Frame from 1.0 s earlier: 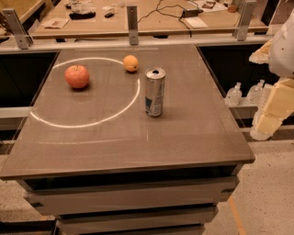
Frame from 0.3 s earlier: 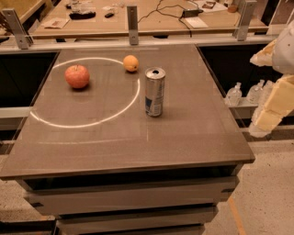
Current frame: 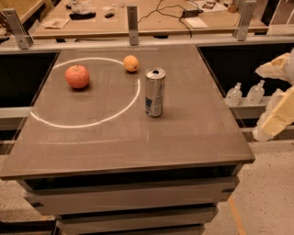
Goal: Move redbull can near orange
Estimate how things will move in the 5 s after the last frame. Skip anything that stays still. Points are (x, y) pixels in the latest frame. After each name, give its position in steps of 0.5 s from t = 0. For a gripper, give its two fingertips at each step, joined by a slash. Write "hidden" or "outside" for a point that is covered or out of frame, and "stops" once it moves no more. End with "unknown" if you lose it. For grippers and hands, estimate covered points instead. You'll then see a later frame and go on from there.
robot gripper: (259, 137)/(258, 71) (248, 142)/(259, 79) (236, 141)/(252, 84) (224, 138)/(242, 87) (213, 134)/(235, 87) (202, 130)/(228, 87) (192, 126)/(218, 87) (182, 122)/(208, 86) (172, 116)/(199, 83) (161, 107)/(192, 80) (152, 101)/(183, 77)

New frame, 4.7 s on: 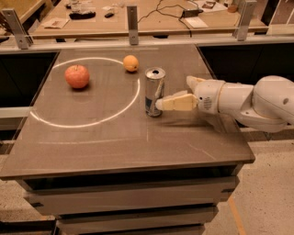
silver and blue Red Bull can: (155, 92) (155, 92) (155, 92) (154, 93) (154, 93) (153, 93) (154, 86) (154, 79) (152, 74) (150, 66) (148, 61)
robot gripper: (158, 105)/(188, 79) (150, 99)/(181, 76) (142, 98)/(173, 76) (135, 101)/(166, 76) (128, 103)/(158, 76) (132, 95)/(150, 79) (135, 86)/(149, 72) (136, 79)/(147, 66) (135, 72)/(146, 61) (134, 63)/(145, 53) (133, 58)/(144, 49)

